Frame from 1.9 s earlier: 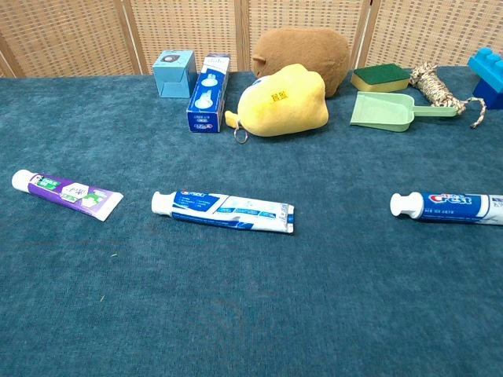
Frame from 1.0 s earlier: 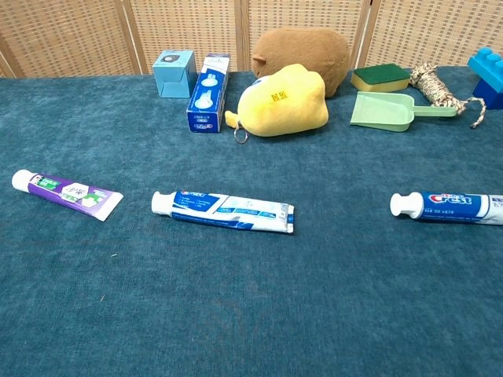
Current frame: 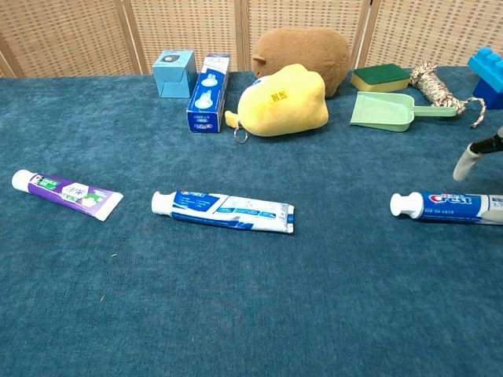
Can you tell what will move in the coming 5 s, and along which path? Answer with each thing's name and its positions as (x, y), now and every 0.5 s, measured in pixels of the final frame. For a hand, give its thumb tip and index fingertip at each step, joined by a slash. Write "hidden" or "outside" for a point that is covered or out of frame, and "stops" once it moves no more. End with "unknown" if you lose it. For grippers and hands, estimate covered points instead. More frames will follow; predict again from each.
blue and white Crest toothpaste tube: (465, 209) (465, 209) (464, 210) (460, 212) (454, 206) (449, 194) (446, 170) (437, 152) (417, 159) (392, 174) (371, 169)
left robot hand: outside outside outside outside outside outside outside outside (96, 104)/(143, 64) (204, 112)/(242, 86) (241, 120)/(273, 100)
right robot hand: (483, 216)/(457, 177) (490, 224)/(469, 192) (484, 221)/(468, 193) (476, 221)/(470, 199) (468, 216)/(465, 195) (464, 205)/(463, 184) (463, 184)/(461, 159) (460, 171)/(457, 141) (442, 179)/(436, 145) (409, 187)/(405, 153) (389, 184)/(385, 149)

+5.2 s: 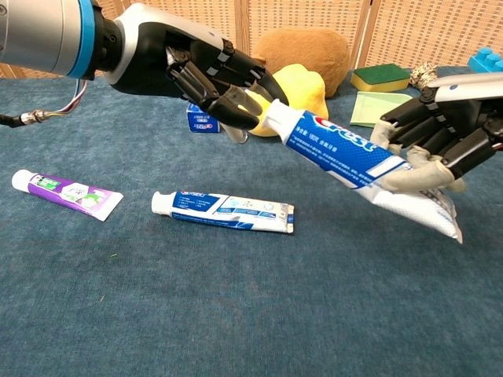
blue and white Crest toothpaste tube: (362, 167) (354, 168) (352, 167) (353, 165) (355, 161) (356, 163) (358, 162) (358, 161) (372, 167) (378, 149) (378, 140)
left robot hand: (256, 123)/(286, 105) (268, 123)/(297, 108) (271, 122)/(297, 109) (268, 119)/(291, 108) (268, 118)/(286, 104) (270, 118)/(287, 103) (270, 117)/(284, 103) (265, 115)/(277, 104) (255, 115)/(266, 112) (249, 105)/(273, 94) (260, 100)/(288, 89)
right robot hand: (380, 182)/(376, 148) (370, 185)/(367, 150) (368, 182)/(366, 149) (369, 181)/(368, 149) (371, 178)/(370, 146) (374, 180)/(372, 147) (377, 179)/(375, 147) (379, 178)/(379, 146) (388, 176)/(388, 149) (395, 155)/(395, 129) (395, 148)/(395, 120)

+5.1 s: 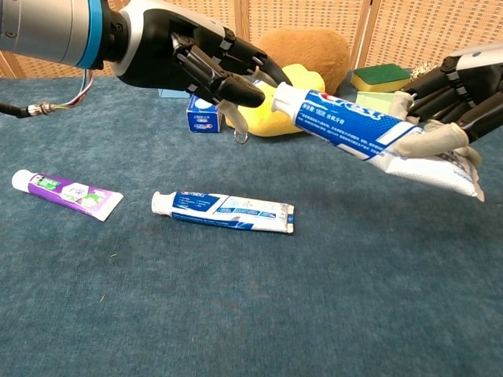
blue and white Crest toothpaste tube: (377, 139) (374, 136) (375, 135) (381, 135) (396, 129) (403, 120) (406, 115) (419, 128) (428, 161) (421, 179) (410, 190)
left robot hand: (263, 99)/(291, 89) (268, 101)/(289, 89) (269, 99)/(287, 88) (266, 95)/(279, 86) (259, 92)/(265, 88) outside outside outside outside outside outside
right robot hand: (395, 147)/(395, 119) (392, 145)/(393, 116) (393, 144)/(393, 115) (398, 141)/(399, 113) (408, 129)/(413, 105) (412, 120)/(419, 97) (414, 117)/(423, 93) (431, 130)/(438, 106) (442, 165)/(446, 141) (433, 183)/(437, 161) (430, 186)/(425, 155)

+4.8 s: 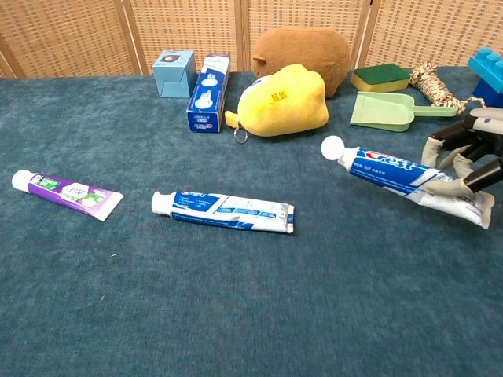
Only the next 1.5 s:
blue and white Crest toothpaste tube: (413, 183) (404, 201) (402, 205) (402, 205)
right robot hand: (424, 186)/(428, 166) (439, 186)/(420, 139) outside outside

